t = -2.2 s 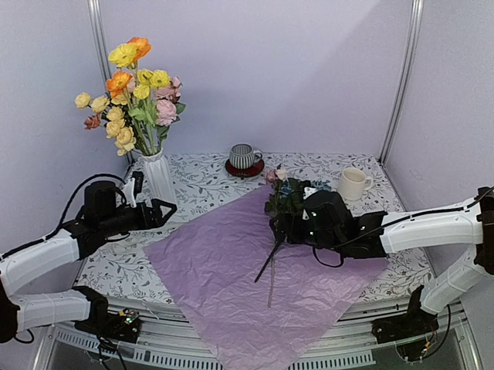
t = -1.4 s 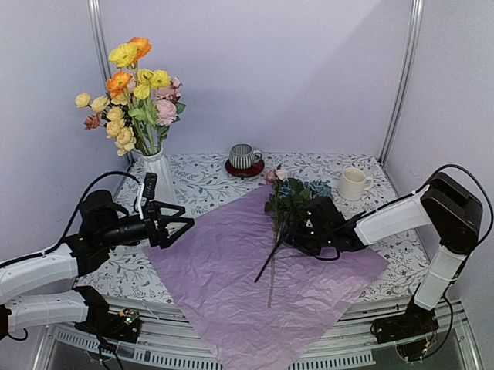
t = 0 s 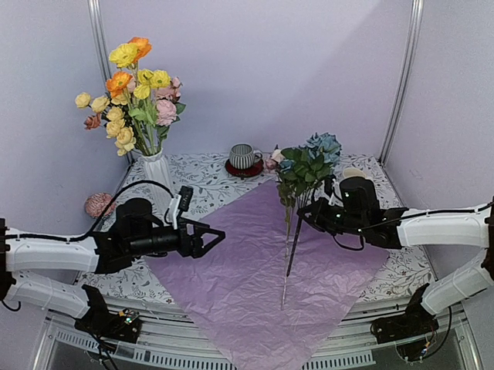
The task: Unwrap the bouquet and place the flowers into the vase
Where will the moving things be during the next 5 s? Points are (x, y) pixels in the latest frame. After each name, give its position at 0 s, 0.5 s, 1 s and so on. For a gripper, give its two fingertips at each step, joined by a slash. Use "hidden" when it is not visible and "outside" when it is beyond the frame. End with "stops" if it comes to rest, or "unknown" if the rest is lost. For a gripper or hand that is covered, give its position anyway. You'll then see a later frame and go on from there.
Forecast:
pink and white rose stem: (284, 204) (279, 200) (279, 198) (282, 197) (261, 184) (242, 187) (240, 211) (241, 224) (219, 217) (179, 168) (156, 123)
blue rose bunch: (308, 183) (308, 179) (308, 177) (311, 176) (306, 197) (286, 245) (279, 245) (277, 245) (281, 235) (268, 231) (266, 236)
robot's left gripper: (210, 228)/(225, 235) (258, 232)/(271, 236) (280, 228)/(289, 230) (288, 231)/(288, 231) (268, 224)/(268, 224) (248, 220)/(248, 220) (239, 246)/(239, 246) (239, 258)/(240, 258) (213, 252)/(214, 252) (182, 208)/(182, 208) (178, 184)/(178, 184)
robot's right gripper: (299, 212)/(300, 212) (299, 213)/(300, 214) (300, 213)/(301, 213) (303, 210)/(304, 211) (327, 203)/(329, 204) (310, 221)/(317, 224) (285, 262)/(301, 260) (276, 273)/(288, 272) (284, 256)/(287, 256) (271, 219)/(285, 220) (288, 181)/(305, 179)

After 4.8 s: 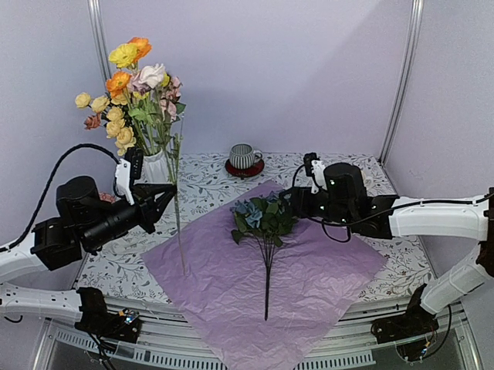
pink and white rose stem: (166, 139) (144, 104) (117, 93) (90, 81) (87, 78) (91, 77) (99, 78) (126, 94) (138, 113) (143, 124) (148, 128)
robot's left gripper: (175, 188)/(176, 189) (163, 166)/(163, 166) (112, 111)/(112, 111) (115, 108)/(115, 108) (127, 109)/(127, 109) (126, 109)/(126, 109) (126, 104)/(126, 104) (140, 119)/(140, 119) (149, 135)/(149, 135) (153, 146)/(153, 146) (152, 155)/(159, 155)
robot's right gripper: (280, 196)/(297, 195) (295, 197)/(312, 195) (294, 196)/(311, 193) (293, 197)/(310, 195) stops

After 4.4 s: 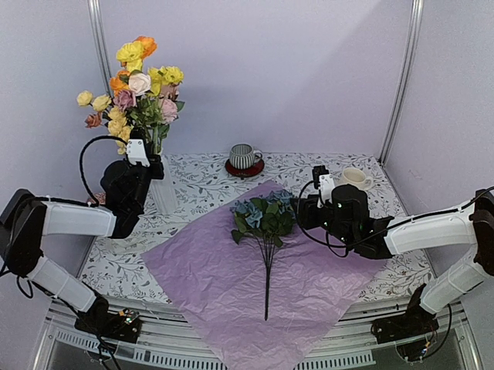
pink and white rose stem: (142, 123) (147, 128) (153, 132) stops
blue rose bunch: (266, 236) (266, 236) (266, 236) (266, 236) (266, 236) (266, 236) (263, 235) (259, 213) (256, 168) (243, 144) (223, 145)
robot's left gripper: (152, 144)/(152, 144) (153, 155)/(158, 155) (147, 161)/(156, 162) (142, 201)/(161, 198) (156, 221)/(174, 218) (168, 233)/(185, 227) (172, 234)/(187, 228) (181, 235)/(194, 230) (204, 222)/(209, 224) (222, 196)/(225, 202) (227, 186)/(230, 192)
robot's right gripper: (291, 200)/(308, 197) (291, 200)/(308, 197) (291, 200)/(307, 197) (287, 204)/(303, 201) (280, 220)/(294, 220) (266, 272)/(279, 272) (260, 287)/(272, 287) (267, 276)/(269, 276) (270, 232)/(271, 232) (255, 225)/(257, 224) (245, 240)/(246, 239)

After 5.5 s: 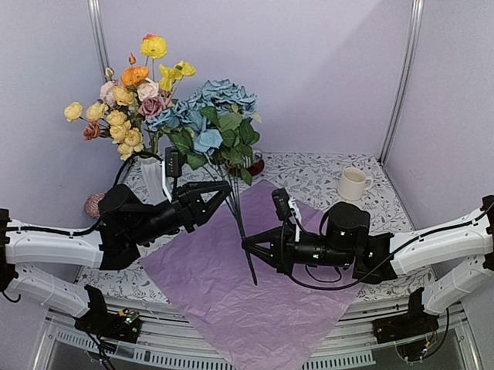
blue rose bunch: (217, 152) (218, 146) (138, 125) (137, 111) (137, 99) (125, 93) (141, 112) (138, 119) (135, 125) (142, 124) (148, 123)
robot's left gripper: (229, 184)/(230, 187) (233, 187)/(233, 187) (166, 166)/(166, 166) (137, 140)/(137, 140) (148, 122)/(148, 122) (136, 112)/(136, 112) (148, 133)/(148, 133) (144, 137)/(144, 137) (141, 147)/(141, 147) (149, 141)/(149, 141) (152, 147)/(152, 147)
robot's right gripper: (242, 246)/(243, 244) (241, 246)/(246, 239) (284, 202)/(298, 195) (291, 189)/(309, 180) (288, 205)/(306, 196) stops

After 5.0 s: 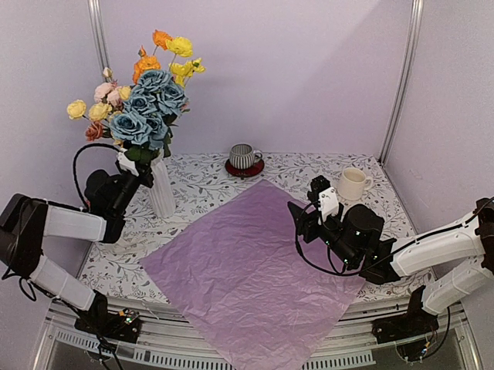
blue rose bunch: (149, 123) (148, 124) (147, 124) (148, 125) (149, 130) (134, 133) stops
robot's left gripper: (153, 148)/(153, 148) (153, 152)/(153, 152) (152, 152)/(152, 152) (152, 154)/(153, 154) (155, 173)/(159, 174) (154, 177)/(159, 178) (152, 177)/(156, 177) (141, 189)/(163, 188) (128, 197)/(150, 195) (106, 200)/(132, 197) (101, 209)/(128, 208)
robot's right gripper: (289, 203)/(307, 194) (289, 204)/(307, 194) (289, 204)/(307, 194) (289, 204)/(307, 194) (288, 204)/(307, 194) (288, 204)/(307, 195) (288, 205)/(307, 195) (288, 205)/(306, 195) (289, 202)/(321, 190) (355, 175)/(385, 183) (369, 183)/(398, 181)

